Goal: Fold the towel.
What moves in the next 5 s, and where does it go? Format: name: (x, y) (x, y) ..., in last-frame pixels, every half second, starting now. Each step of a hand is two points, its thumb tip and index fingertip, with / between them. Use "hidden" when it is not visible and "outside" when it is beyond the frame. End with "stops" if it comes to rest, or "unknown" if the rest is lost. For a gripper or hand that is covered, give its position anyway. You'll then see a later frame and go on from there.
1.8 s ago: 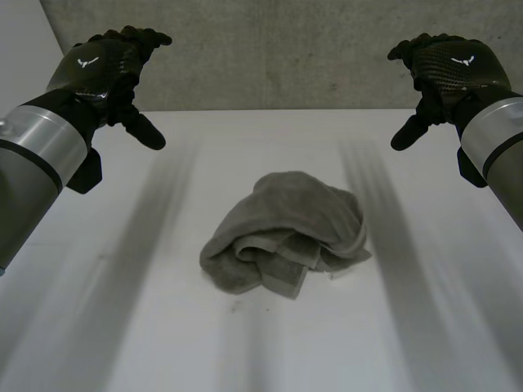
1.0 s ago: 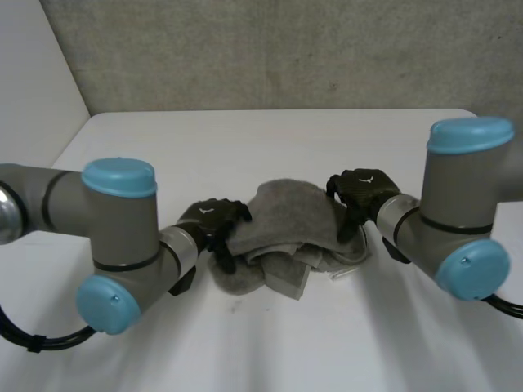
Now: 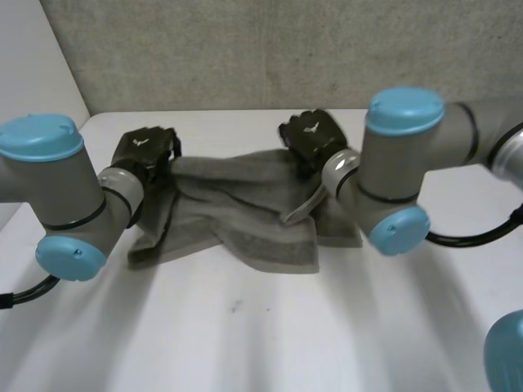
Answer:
grey towel: (244, 211) (244, 220) (244, 220) (241, 211) (240, 193) (256, 180) (263, 217) (261, 243) (261, 243) (263, 241) (281, 226)
left hand: (166, 177)/(177, 158) (202, 193)/(221, 133) (284, 236)/(297, 194) (253, 191)/(266, 163) (196, 157)/(208, 136) (175, 146)/(188, 125) (188, 219)/(211, 182) (177, 296)/(202, 250) (163, 319)/(181, 277) (161, 292)/(174, 271) (105, 217)/(117, 203)
right hand: (304, 173)/(288, 147) (369, 178)/(351, 109) (406, 234)/(392, 169) (371, 216)/(354, 154) (351, 172)/(338, 134) (375, 146)/(362, 122) (392, 192)/(378, 169) (392, 226)/(379, 204) (393, 231)/(380, 207) (392, 233)/(379, 210) (422, 218)/(404, 194)

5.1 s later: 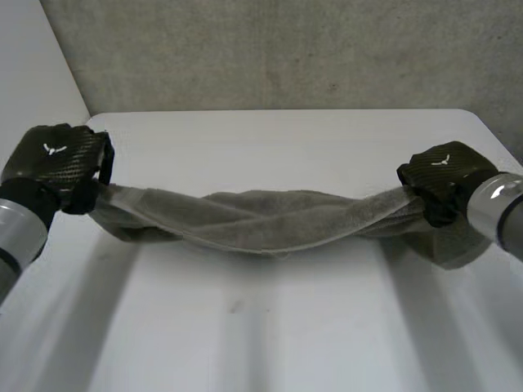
grey towel: (286, 222) (284, 259) (282, 257) (282, 248) (279, 230) (277, 213) (275, 206) (276, 202) (283, 205) (291, 255) (286, 244)
left hand: (92, 200)/(103, 186) (131, 267)/(146, 251) (137, 277)/(158, 240) (151, 250)/(165, 230) (140, 235)/(152, 217) (129, 220)/(138, 204) (121, 215)/(131, 199) (114, 216)/(124, 200) (96, 225)/(109, 208) (112, 242)/(131, 222) (142, 215)/(158, 195)
right hand: (429, 214)/(410, 190) (413, 256)/(394, 237) (405, 260)/(387, 240) (403, 248)/(385, 226) (405, 253)/(387, 224) (407, 258)/(390, 221) (412, 257)/(398, 226) (428, 240)/(417, 220) (471, 220)/(459, 203) (466, 246)/(443, 225) (429, 222)/(413, 202)

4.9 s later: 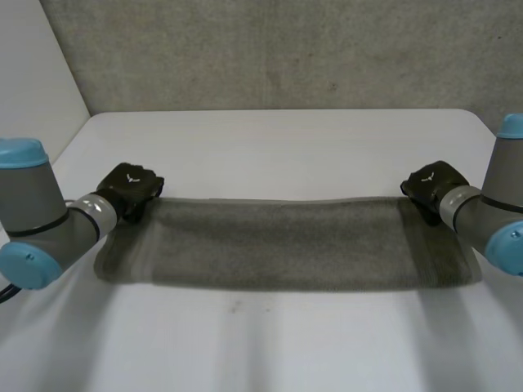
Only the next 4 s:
grey towel: (286, 244) (286, 241) (286, 238) (323, 243) (326, 248) (315, 252) (301, 256) (283, 261) (261, 268)
left hand: (142, 212)/(156, 197) (140, 227)/(166, 187) (137, 242)/(176, 176) (138, 243)/(177, 175) (140, 226)/(169, 148) (160, 239)/(190, 160) (185, 259)/(217, 181) (206, 279)/(236, 203) (221, 297)/(241, 223)
right hand: (426, 216)/(409, 198) (443, 249)/(427, 222) (461, 283)/(444, 246) (510, 255)/(501, 235) (363, 208)/(346, 179) (340, 215)/(320, 177) (348, 236)/(326, 189) (339, 262)/(313, 205) (303, 293)/(274, 227)

